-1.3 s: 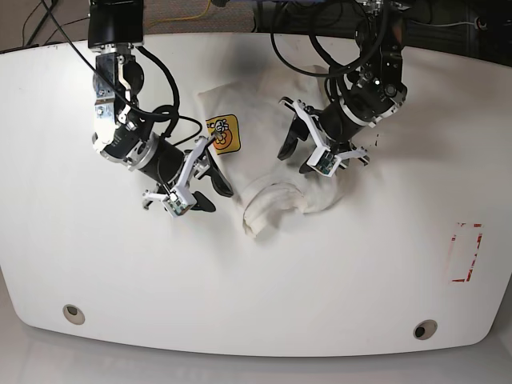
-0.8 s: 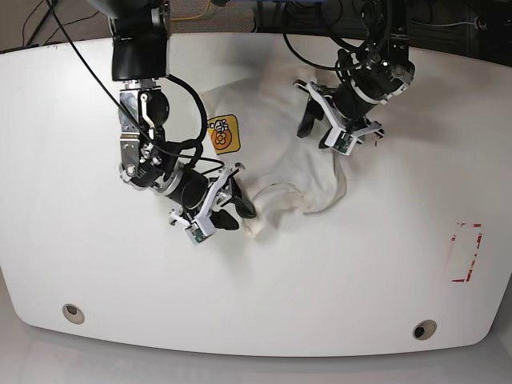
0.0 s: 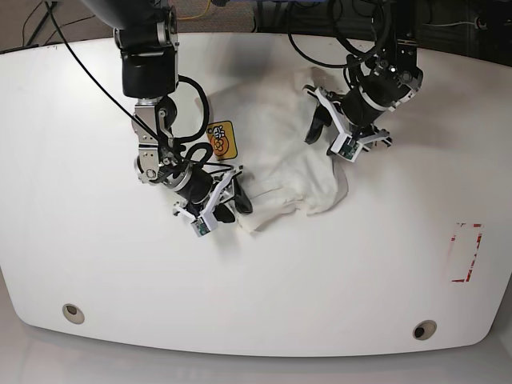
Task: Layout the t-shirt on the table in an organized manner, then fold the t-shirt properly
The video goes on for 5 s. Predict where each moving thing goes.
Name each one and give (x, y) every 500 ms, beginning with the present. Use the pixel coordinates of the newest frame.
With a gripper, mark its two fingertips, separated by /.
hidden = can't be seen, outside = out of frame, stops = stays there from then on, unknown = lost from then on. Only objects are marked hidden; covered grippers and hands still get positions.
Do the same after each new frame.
white t-shirt with yellow print: (276, 146) (276, 146) (276, 146) (292, 148) (343, 135) (400, 136) (447, 141) (490, 145) (500, 145) (495, 148) (494, 149)
robot's left gripper: (327, 159)/(309, 149) (285, 183)/(268, 171) (245, 192)/(229, 179) (259, 155)/(245, 142) (325, 129)/(314, 115) (387, 134)/(375, 122) (437, 142)/(425, 130) (474, 144)/(462, 134) (483, 155)/(470, 144) (479, 213)/(464, 201) (412, 225)/(393, 216)
robot's right gripper: (247, 215)/(233, 222) (181, 261)/(163, 269) (124, 261)/(105, 266) (122, 240)/(104, 246) (124, 227)/(105, 233) (126, 214)/(107, 220) (125, 213)/(107, 219) (126, 207)/(108, 214) (127, 204)/(109, 211) (126, 204)/(108, 211) (135, 208)/(116, 215)

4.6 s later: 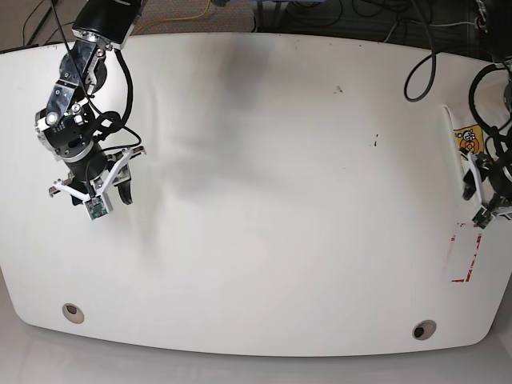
robot's left gripper: (473, 217)/(457, 204) (405, 226)/(385, 218) (375, 183)/(352, 179) (376, 104)/(355, 99) (375, 36)/(354, 29) outside outside outside outside outside outside
robot's right gripper: (127, 204)/(108, 211) (137, 206)/(119, 213) (153, 165)/(134, 173) (161, 99)/(143, 106) (156, 43)/(138, 48) outside outside outside outside outside outside

